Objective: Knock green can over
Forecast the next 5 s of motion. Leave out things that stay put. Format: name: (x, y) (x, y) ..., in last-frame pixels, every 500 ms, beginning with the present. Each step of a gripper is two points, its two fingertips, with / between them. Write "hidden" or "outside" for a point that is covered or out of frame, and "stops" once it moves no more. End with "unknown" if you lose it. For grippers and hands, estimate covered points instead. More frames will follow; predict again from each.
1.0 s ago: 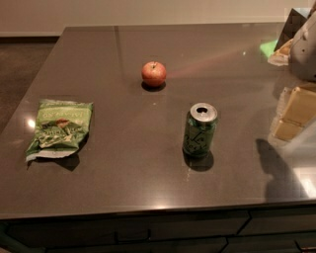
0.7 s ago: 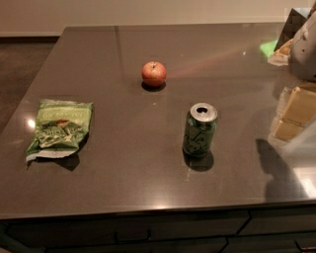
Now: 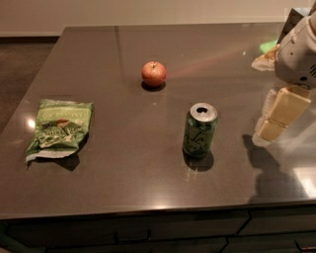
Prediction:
green soda can: (200, 130) (200, 130) (200, 130) (200, 130) (199, 129) (199, 122) (195, 113) (191, 107) (189, 104) (188, 105) (191, 106)
robot gripper: (253, 65)/(258, 142) (233, 73)/(236, 147) (213, 81)/(214, 152) (197, 91)/(197, 151) (190, 106)/(190, 140) (188, 100)/(188, 131) (183, 92)/(186, 123) (179, 86)/(183, 117) (179, 86)/(181, 116) (179, 89)/(181, 117) (181, 90)/(182, 119)

